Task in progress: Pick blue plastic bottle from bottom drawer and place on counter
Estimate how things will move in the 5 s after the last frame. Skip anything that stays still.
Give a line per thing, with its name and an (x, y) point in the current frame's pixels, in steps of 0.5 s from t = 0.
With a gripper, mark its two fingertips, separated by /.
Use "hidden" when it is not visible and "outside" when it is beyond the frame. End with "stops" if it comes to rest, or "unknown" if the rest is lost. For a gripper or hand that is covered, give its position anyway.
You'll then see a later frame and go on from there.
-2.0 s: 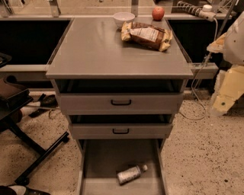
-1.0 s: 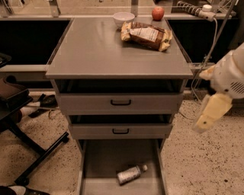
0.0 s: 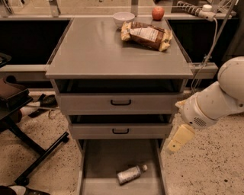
robot gripper: (168, 152)/(176, 104) (165, 157)/(177, 115) (162, 163)/(176, 123) (159, 165)/(175, 125) (155, 169)/(171, 131) (150, 175)/(164, 138) (143, 177)/(159, 142) (143, 178)/(158, 143) (143, 179)/(156, 146) (136, 180)/(153, 152) (132, 180)/(150, 154)

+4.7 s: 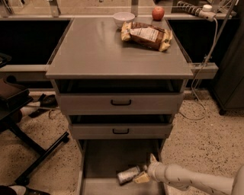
robot gripper: (134, 181)/(151, 154) (132, 180)/(149, 154) (129, 180)/(145, 154) (127, 182)/(141, 155) (126, 182)/(139, 155) (125, 183)/(137, 155) (125, 184)/(136, 156) (124, 185)/(134, 157) (123, 184)/(133, 159) (123, 182)/(131, 161) (124, 177)/(128, 165)

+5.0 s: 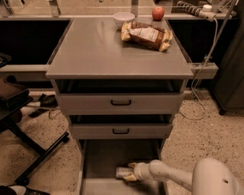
blue plastic bottle with white label: (130, 173) (132, 174) (137, 174) (141, 173) (141, 174) (146, 163) (149, 149) (150, 140) (151, 138) (154, 118) (154, 95)
robot gripper: (124, 177)/(128, 165) (126, 179)/(131, 167) (131, 179)/(138, 166) (136, 180)/(142, 165) (136, 182)/(142, 166) (140, 170)/(147, 154) (142, 157)/(149, 141) (144, 148)/(151, 130) (144, 146)/(152, 128) (147, 127)/(155, 108) (147, 105)/(155, 85)

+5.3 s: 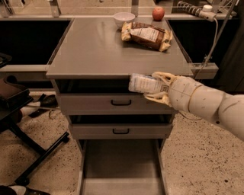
blue plastic bottle with white label: (152, 85) (153, 82) (157, 72) (156, 49) (151, 36) (146, 32) (143, 34) (148, 40) (148, 46) (145, 50) (144, 52)
robot gripper: (144, 96)/(152, 75) (145, 92)/(153, 71) (147, 82)/(157, 61) (148, 61)/(158, 38) (144, 47)/(152, 24) (138, 42)/(146, 20) (137, 44)/(144, 23) (141, 49)/(149, 30) (141, 54)/(148, 36) (139, 57)/(144, 41) (138, 59)/(142, 43)

